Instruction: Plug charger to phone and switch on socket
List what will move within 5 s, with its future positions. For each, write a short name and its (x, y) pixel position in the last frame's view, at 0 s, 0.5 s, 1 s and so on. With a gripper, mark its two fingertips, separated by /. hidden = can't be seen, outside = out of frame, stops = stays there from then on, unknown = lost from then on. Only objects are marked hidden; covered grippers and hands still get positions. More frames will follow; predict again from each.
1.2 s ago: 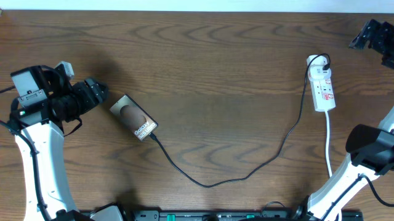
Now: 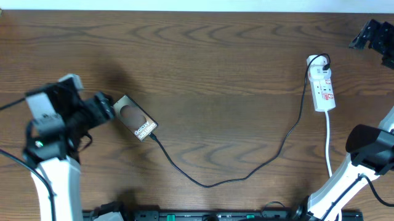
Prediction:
robot's left gripper: (90, 108)/(112, 98) (110, 108)/(136, 109) (107, 126)/(134, 126) stops
robot's right gripper: (353, 44)/(384, 62) (353, 44)/(384, 62) (353, 44)/(384, 62) (353, 44)/(384, 62) (353, 44)/(384, 62) (353, 44)/(384, 62) (353, 43)/(384, 60) (312, 26)/(341, 37) (282, 59)/(315, 57) (282, 109)/(314, 106) (283, 126)/(315, 126)

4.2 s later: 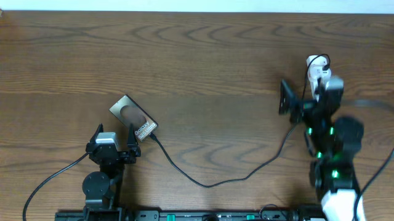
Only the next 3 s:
robot's right gripper: (283, 82)/(317, 79) (281, 118)/(313, 116) (285, 125)/(318, 125) stops

